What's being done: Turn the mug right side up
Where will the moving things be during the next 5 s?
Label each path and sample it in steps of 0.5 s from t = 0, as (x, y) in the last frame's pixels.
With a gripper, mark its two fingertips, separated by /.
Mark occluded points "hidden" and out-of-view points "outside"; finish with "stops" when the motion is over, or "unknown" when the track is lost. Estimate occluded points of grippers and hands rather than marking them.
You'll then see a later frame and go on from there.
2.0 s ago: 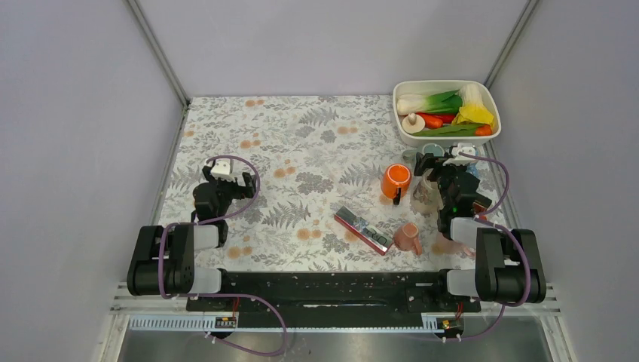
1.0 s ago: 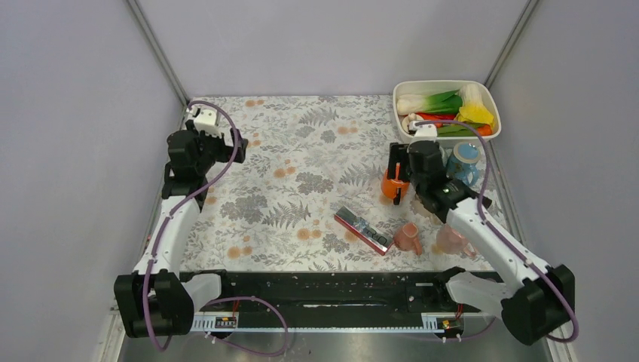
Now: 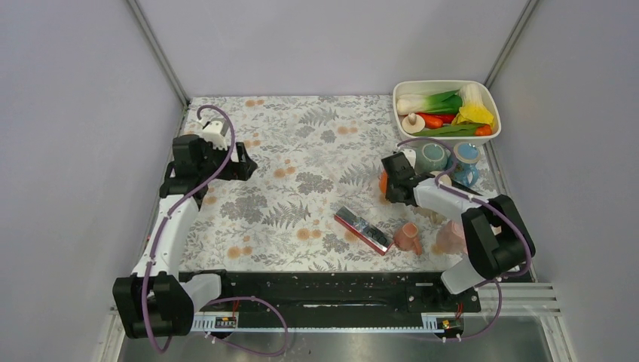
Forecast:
orange mug with black handle: (393, 183) (382, 164) (370, 145) (359, 127) (348, 115) (323, 114) (306, 117) (305, 118) hidden hidden (305, 118)
robot's left gripper: (233, 162)/(256, 165) (256, 149)/(275, 158) (318, 124)/(329, 128) (350, 125)/(355, 120) (354, 117)/(355, 117) (321, 115)/(322, 116) (305, 128)/(305, 129) (302, 131)/(301, 132) (302, 113)/(301, 132) (301, 108)/(310, 130) (290, 145)/(304, 161)
robot's right gripper: (393, 195)/(396, 195) (372, 167)/(375, 167) (355, 139)/(357, 140) (354, 147)/(356, 148) (342, 138)/(355, 146) (347, 162)/(366, 169) (360, 172)/(383, 175) (364, 175)/(388, 179) (376, 176)/(404, 180) (396, 220)/(425, 224) (386, 234)/(411, 240)

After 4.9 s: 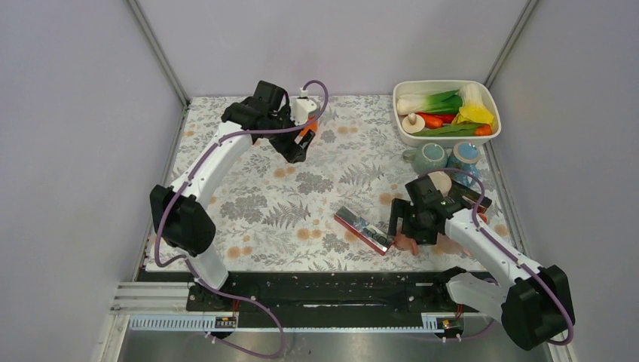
small salmon-pink mug: (406, 238) (396, 221) (397, 215) (397, 213) (399, 207) (389, 182) (376, 154) (374, 145) (372, 151) (368, 151) (331, 139)
robot's left gripper: (291, 143)/(305, 159) (290, 141)/(304, 158) (291, 142)/(306, 159) (291, 142)/(306, 159) (291, 142)/(306, 159) (300, 149)/(315, 162) (349, 161)/(359, 164) (359, 157)/(366, 158) (354, 153)/(362, 156) (365, 152)/(366, 152) (332, 143)/(334, 144)
robot's right gripper: (388, 236)/(414, 242) (388, 216)/(403, 221) (385, 213)/(405, 220) (391, 222)/(410, 226) (400, 226)/(403, 226) (388, 206)/(391, 207) (365, 179)/(366, 180) (359, 172)/(360, 172) (358, 177)/(360, 177) (352, 171)/(360, 175) (359, 189)/(378, 197)

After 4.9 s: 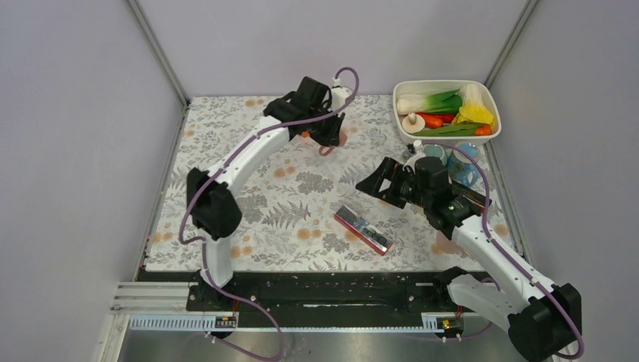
small salmon-pink mug: (333, 139) (314, 141) stops
tall cream patterned mug: (430, 197) (430, 197) (430, 197) (430, 197) (430, 196) (425, 190) (420, 183) (408, 176) (408, 175) (409, 178) (408, 182)
robot's left gripper: (337, 143)/(338, 144) (312, 148)/(313, 149) (313, 149)/(314, 151) (312, 136)/(319, 152) (311, 120)/(321, 140) (311, 127)/(322, 146) (310, 128)/(321, 147) (311, 129)/(322, 147) stops
robot's right gripper: (357, 186)/(376, 194) (364, 197)/(387, 204) (368, 202)/(391, 208) (391, 193)/(420, 194) (426, 208)/(454, 204) (429, 207)/(439, 205) (425, 204)/(430, 202) (404, 205)/(415, 205) (403, 202)/(410, 202) (405, 202)/(410, 202) (396, 216)/(402, 216)

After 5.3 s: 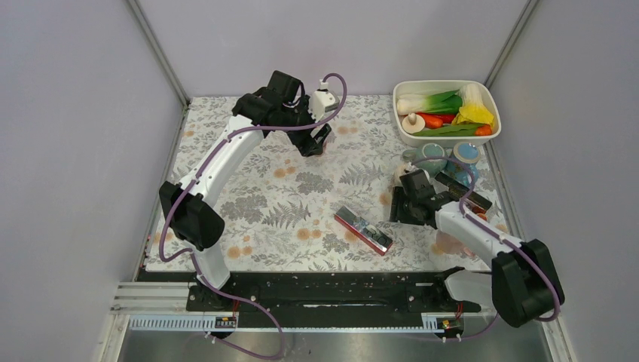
tall cream patterned mug: (405, 184) (404, 184) (402, 184) (389, 149) (386, 136) (395, 133) (399, 140) (397, 152) (396, 152) (401, 142) (401, 139)
robot's left gripper: (311, 134)/(322, 152) (311, 134)/(322, 152) (313, 136)/(324, 153) (332, 125)/(346, 138) (349, 126)/(361, 133) (344, 128)/(359, 135) (341, 133)/(354, 146) (333, 139)/(347, 155) (331, 149)/(336, 182) (359, 143)/(375, 173) (367, 144)/(383, 171)
robot's right gripper: (391, 217)/(407, 219) (396, 205)/(411, 208) (400, 205)/(405, 206) (375, 164)/(379, 164) (370, 153)/(372, 154) (376, 144)/(378, 144) (379, 144)/(381, 145) (376, 159)/(378, 161) (381, 143)/(382, 146) (388, 129)/(388, 131) (388, 125)/(388, 127)

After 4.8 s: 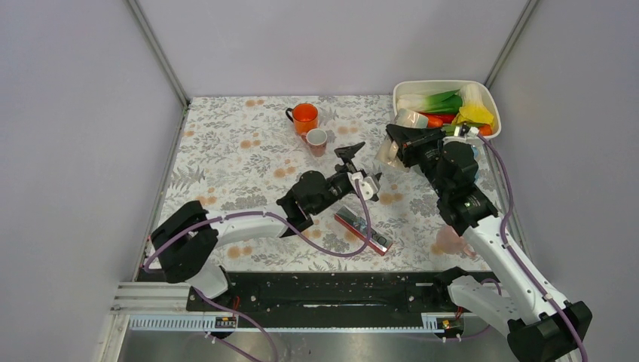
tall cream patterned mug: (401, 139) (400, 139) (397, 136) (394, 141) (389, 152) (380, 155) (363, 152) (356, 146) (356, 142) (355, 135) (345, 113)
robot's left gripper: (366, 144)/(381, 172) (373, 133)/(388, 157) (378, 135)/(385, 144) (378, 134)/(380, 137) (373, 146)/(375, 148) (366, 154)/(367, 156) (354, 134)/(356, 137) (344, 145)/(346, 147) (344, 139)/(347, 140) (329, 118)/(352, 128) (271, 109)/(299, 116)
robot's right gripper: (389, 124)/(389, 127) (388, 124)/(388, 127) (386, 122)/(386, 125) (387, 120)/(386, 123) (384, 140)/(383, 152) (387, 152)/(392, 166) (397, 147)/(415, 156) (362, 148)/(385, 148) (364, 143)/(370, 143) (372, 135)/(375, 135) (354, 102)/(357, 102)

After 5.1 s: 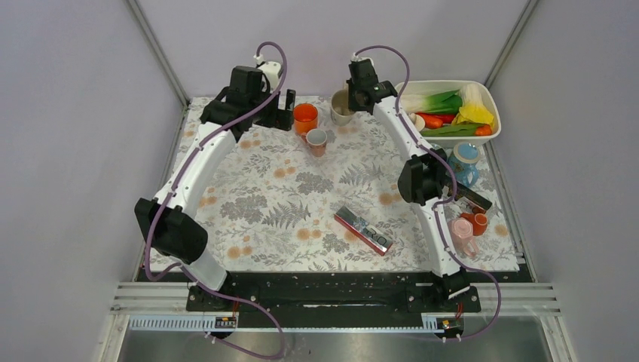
robot's left gripper: (266, 114)/(294, 121) (263, 116)/(290, 123) (275, 114)/(298, 126) (322, 101)/(329, 126) (350, 96)/(353, 121) (350, 105)/(351, 122) (344, 107)/(345, 118) (340, 102)/(341, 112) (343, 106)/(343, 117) (344, 107)/(342, 127) (348, 100)/(348, 125)
robot's right gripper: (354, 106)/(357, 106) (355, 115)/(358, 115) (347, 106)/(358, 107) (351, 89)/(373, 92) (397, 109)/(424, 112) (411, 125)/(439, 128) (413, 125)/(441, 128) (414, 127)/(442, 129) stops

